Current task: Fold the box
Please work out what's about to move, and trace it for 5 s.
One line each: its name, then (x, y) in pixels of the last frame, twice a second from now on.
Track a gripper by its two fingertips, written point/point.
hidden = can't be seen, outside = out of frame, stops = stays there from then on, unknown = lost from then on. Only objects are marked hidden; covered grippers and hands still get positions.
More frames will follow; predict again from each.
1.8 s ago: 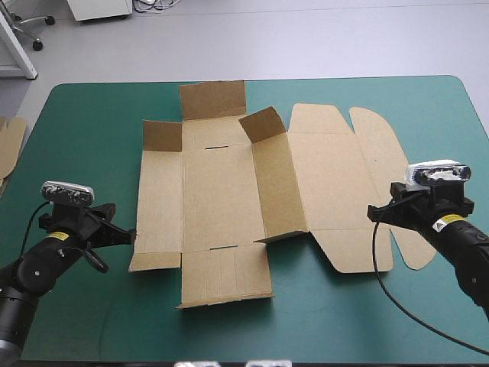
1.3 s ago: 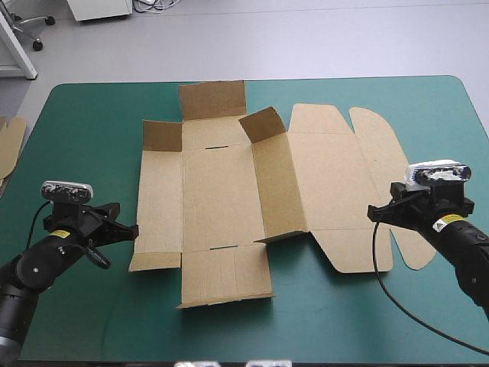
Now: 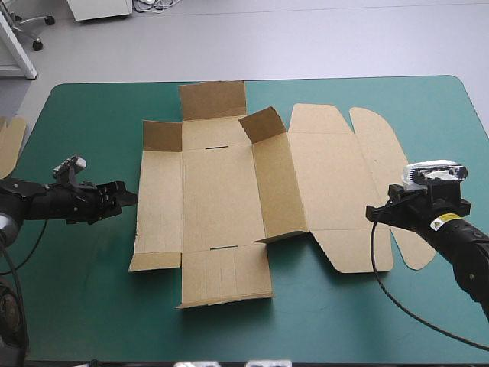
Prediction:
brown cardboard box: (267, 190) (267, 190) (267, 190) (269, 190) (270, 190) (268, 189) (261, 192) (254, 207) (247, 221) (251, 227) (251, 221)
left gripper: (138, 198)/(129, 204) (145, 202)/(138, 210) (151, 205)/(148, 216) (157, 205)/(154, 213) (163, 205)/(160, 210) (164, 203)/(162, 206) (153, 194)/(151, 197) (152, 175)/(149, 176) (168, 138)/(166, 137) (190, 138)/(187, 136) (202, 131)/(199, 129)

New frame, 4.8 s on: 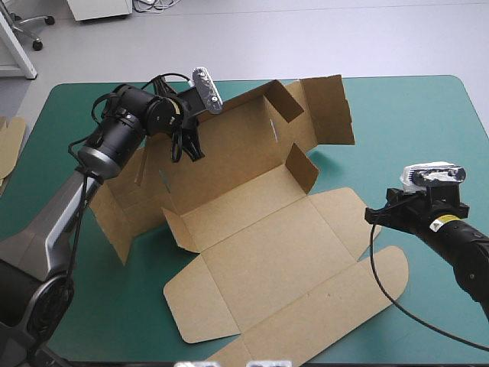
brown cardboard box: (248, 220) (255, 227) (261, 237) (263, 242) stops
left gripper: (193, 131)/(190, 129) (207, 138)/(205, 135) (213, 151)/(211, 148) (221, 163)/(219, 159) (226, 170)/(225, 166) stops
right gripper: (387, 192)/(390, 188) (386, 192)/(389, 188) (384, 190)/(388, 186) (382, 183)/(386, 179) (375, 157)/(378, 153) (359, 106)/(362, 102) (343, 109)/(345, 105) (345, 120)/(347, 116) (347, 119)/(349, 116) (348, 123)/(349, 120) (347, 135)/(349, 132)

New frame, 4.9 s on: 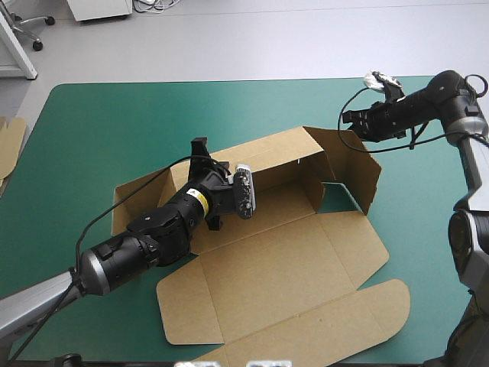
left gripper: (226, 167)/(225, 163) (226, 167)/(225, 163) (225, 166)/(225, 161) (222, 157)/(222, 152) (222, 156)/(222, 151) (229, 159)/(229, 154) (234, 161)/(233, 157) stops
right gripper: (346, 131)/(348, 128) (350, 147)/(351, 144) (359, 154)/(361, 151) (356, 154)/(358, 150) (360, 118)/(362, 115) (358, 99)/(359, 95) (353, 103)/(354, 99) (350, 117)/(351, 113) (347, 131)/(348, 127) (340, 146)/(341, 143) (330, 163)/(330, 158)

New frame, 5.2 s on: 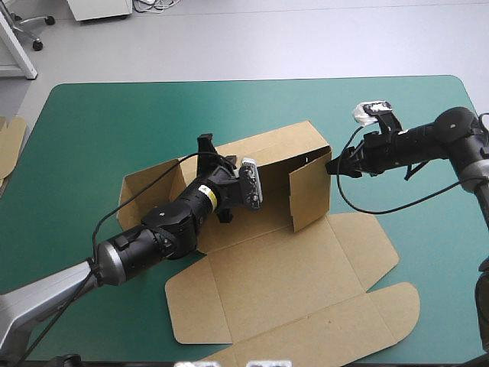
brown cardboard box: (267, 245) (267, 245) (267, 245) (267, 245) (267, 245) (267, 245) (267, 245) (267, 246) (265, 249) (264, 252) (261, 253)
left gripper: (235, 161)/(234, 157) (235, 161)/(234, 157) (235, 161)/(234, 157) (235, 161)/(234, 156) (235, 161)/(234, 156) (235, 160)/(234, 155) (235, 159)/(234, 155) (239, 165)/(238, 157) (247, 175)/(245, 162) (255, 186)/(253, 166) (260, 192)/(255, 170)
right gripper: (326, 169)/(326, 164) (320, 180)/(320, 176) (316, 192)/(314, 185) (317, 199)/(314, 183) (314, 172)/(329, 171) (309, 169)/(325, 168) (305, 166)/(320, 166) (302, 166)/(315, 165) (301, 167)/(311, 165) (300, 167)/(307, 165) (299, 168)/(304, 166)

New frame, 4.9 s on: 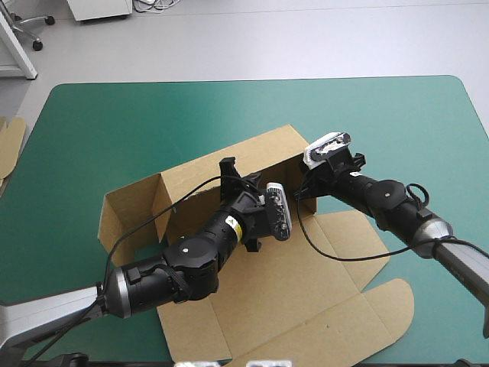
brown cardboard box: (261, 253) (261, 253) (261, 253) (266, 250) (267, 245) (267, 247) (267, 247) (270, 243) (272, 239) stops
left gripper: (262, 195)/(258, 174) (240, 169)/(230, 150) (81, 116)/(73, 100) (72, 122)/(63, 108) (73, 122)/(67, 109) stops
right gripper: (299, 168)/(304, 166) (299, 168)/(304, 166) (299, 168)/(304, 166) (312, 165)/(318, 162) (320, 159)/(325, 157) (317, 158)/(322, 155) (313, 157)/(318, 155) (306, 155)/(312, 153) (304, 149)/(311, 147) (304, 141)/(317, 140) (305, 136)/(322, 136)

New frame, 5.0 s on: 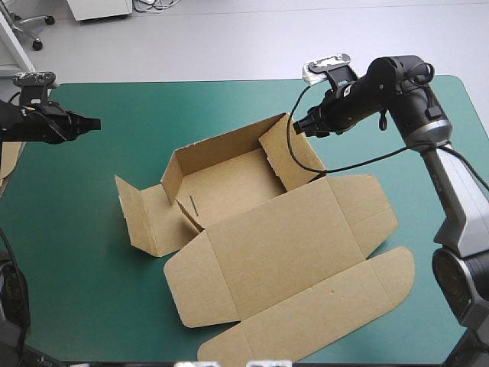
brown cardboard box: (270, 238) (270, 238) (269, 238) (268, 239) (263, 226) (274, 203) (277, 183) (271, 169) (265, 173) (275, 184) (278, 191)
left gripper: (76, 124)/(70, 112) (76, 124)/(70, 112) (76, 124)/(70, 112) (76, 124)/(70, 112) (76, 125)/(70, 112) (78, 126)/(73, 113) (93, 133)/(89, 123) (119, 143)/(117, 137) (145, 145)/(144, 137) (167, 142)/(166, 135) (176, 134)/(176, 129)
right gripper: (305, 135)/(322, 135) (307, 161)/(325, 156) (306, 166)/(320, 162) (305, 170)/(316, 167) (310, 168)/(316, 166) (332, 148)/(337, 146) (347, 129)/(352, 128) (353, 116)/(358, 114) (345, 118)/(351, 117) (338, 129)/(343, 127) (333, 135)/(339, 134)

